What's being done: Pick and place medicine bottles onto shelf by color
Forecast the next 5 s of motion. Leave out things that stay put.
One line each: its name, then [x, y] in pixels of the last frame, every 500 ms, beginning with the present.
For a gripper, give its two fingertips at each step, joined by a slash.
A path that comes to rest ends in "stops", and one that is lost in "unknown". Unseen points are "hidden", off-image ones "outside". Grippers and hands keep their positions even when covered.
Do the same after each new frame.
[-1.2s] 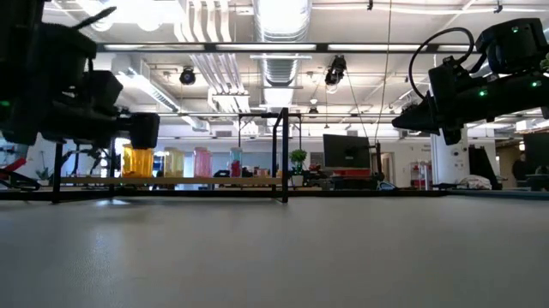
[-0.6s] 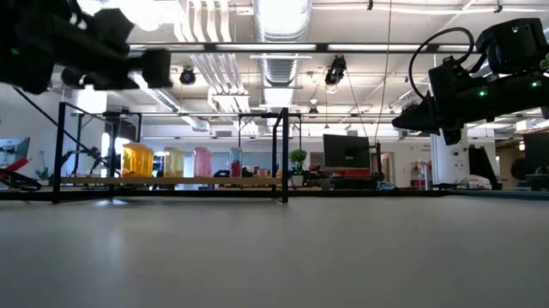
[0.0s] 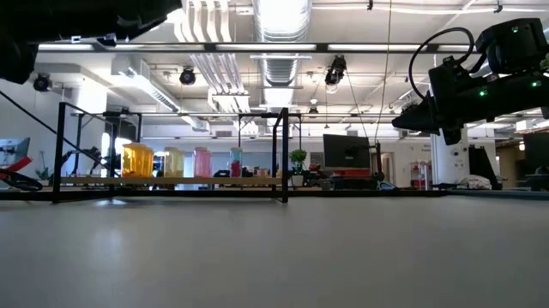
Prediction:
robot's left gripper: [169, 17]/[183, 7] [157, 22]/[171, 11] [165, 36]/[180, 31] [156, 46]/[165, 38] [141, 52]/[147, 47] [135, 66]/[139, 60] [136, 72]/[140, 70] [138, 76]/[142, 77] [140, 82]/[143, 84] [142, 87]/[144, 92] [144, 91]/[145, 99]
robot's right gripper: [398, 126]/[398, 126] [398, 126]/[398, 126] [398, 126]/[398, 126] [398, 126]/[398, 126] [398, 126]/[398, 126] [398, 126]/[398, 126] [398, 126]/[398, 126] [398, 126]/[398, 126] [398, 126]/[398, 126] [407, 100]/[407, 100] [428, 65]/[428, 65]

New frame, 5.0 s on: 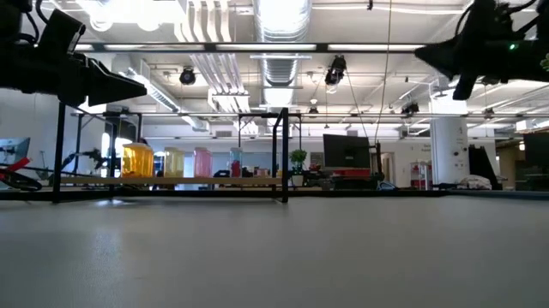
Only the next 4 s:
robot's left gripper: [144, 91]/[145, 99] [145, 96]/[145, 105] [145, 99]/[145, 111] stops

